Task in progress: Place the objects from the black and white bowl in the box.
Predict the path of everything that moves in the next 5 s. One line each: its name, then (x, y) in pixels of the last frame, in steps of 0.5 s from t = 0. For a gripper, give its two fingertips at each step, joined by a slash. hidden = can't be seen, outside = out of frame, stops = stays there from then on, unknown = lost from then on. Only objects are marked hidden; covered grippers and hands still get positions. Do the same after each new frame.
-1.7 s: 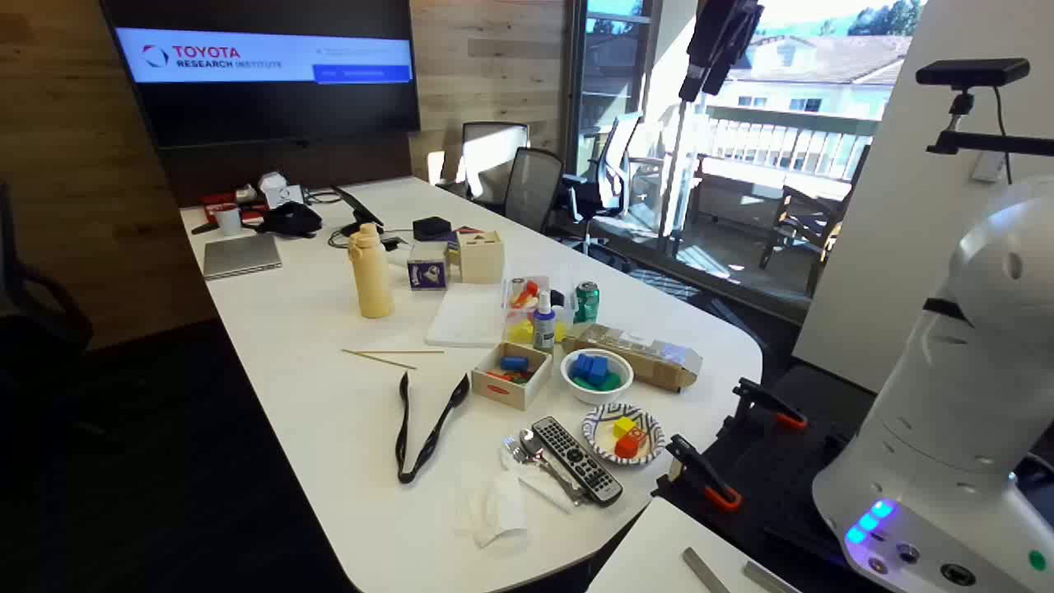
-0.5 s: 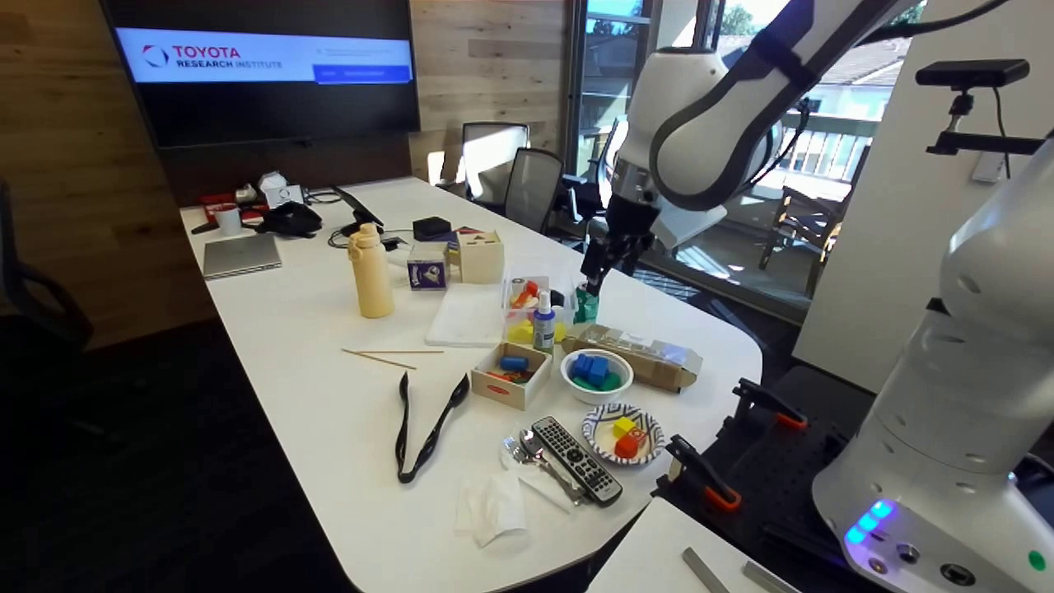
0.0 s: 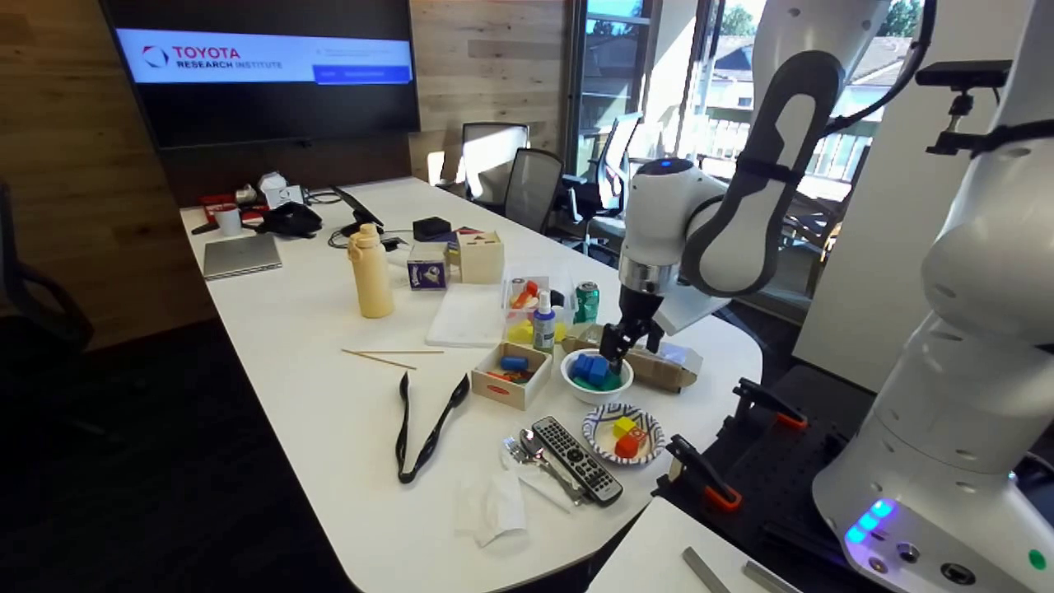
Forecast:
yellow block: (624, 428) (624, 428) (619, 428) (605, 426) (599, 425) (599, 416) (598, 389) (562, 369) (525, 349) (517, 362) (519, 374)
red block: (626, 446) (626, 446) (619, 446) (606, 443) stops
wooden block with red letter: (636, 438) (636, 438) (632, 438) (622, 434) stops
black and white patterned bowl: (622, 435) (622, 435) (620, 435) (609, 431) (601, 428) stops
gripper: (647, 350)/(614, 370) (648, 403)/(613, 422) (636, 430)/(600, 449) (620, 421)/(583, 436) (605, 418)/(578, 428) (594, 423)/(580, 429) (601, 385)/(587, 391) (546, 332)/(534, 338) (520, 340)/(509, 346) (517, 342)/(496, 353) (570, 349)/(538, 367)

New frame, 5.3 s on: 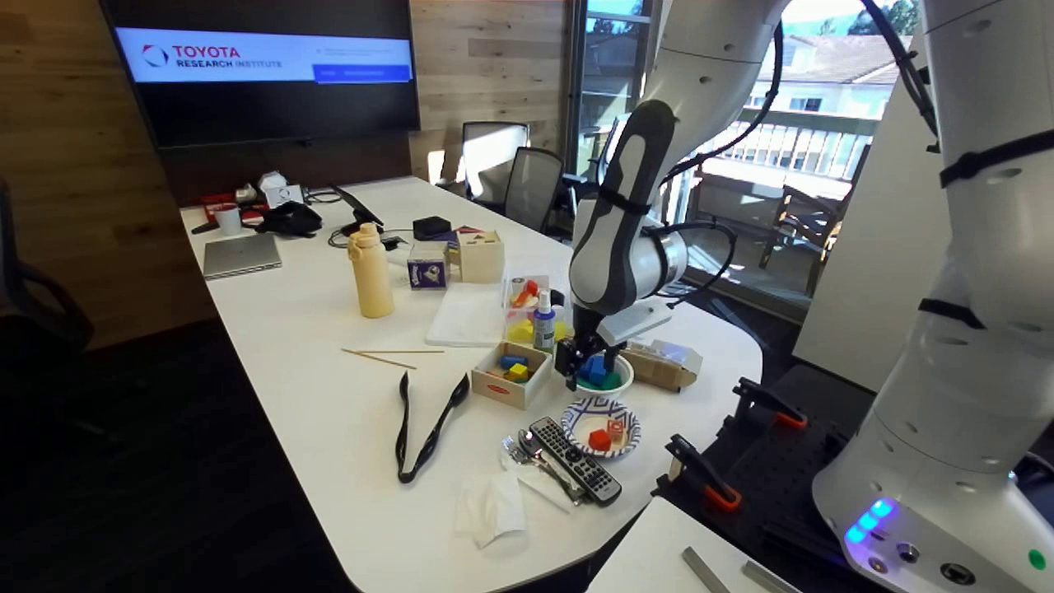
red block: (599, 440) (599, 440) (599, 440) (599, 440) (600, 441) (602, 443) (601, 443) (601, 439) (587, 415) (560, 388) (532, 361)
gripper: (605, 369)/(572, 386) (605, 399)/(570, 415) (623, 423)/(585, 437) (628, 428)/(587, 437) (630, 434)/(586, 437) (630, 441)/(586, 442) (614, 449)/(591, 450) (611, 445)/(595, 446) (597, 423)/(581, 424) (564, 370)/(549, 372) (536, 356)/(522, 358)

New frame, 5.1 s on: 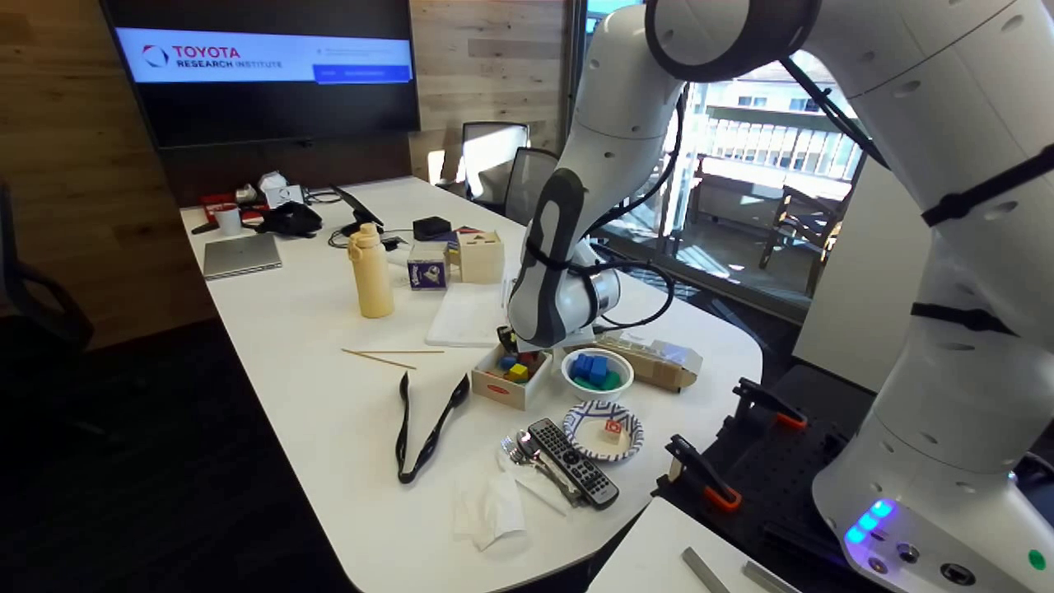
red block: (529, 357) (515, 364) (501, 371) (497, 372) stops
wooden block with red letter: (613, 430) (613, 430) (613, 430) (613, 430) (613, 430) (613, 430) (612, 430) (609, 427) (596, 410) (561, 395) (526, 380)
gripper: (533, 356)/(519, 358) (521, 354)/(500, 357) (557, 368)/(518, 376) (599, 391)/(559, 398) (626, 417)/(582, 423) (629, 429)/(584, 431) (633, 425)/(590, 429) (619, 430)/(600, 432) (605, 404)/(590, 406) (561, 360)/(546, 361) (529, 348)/(515, 349)

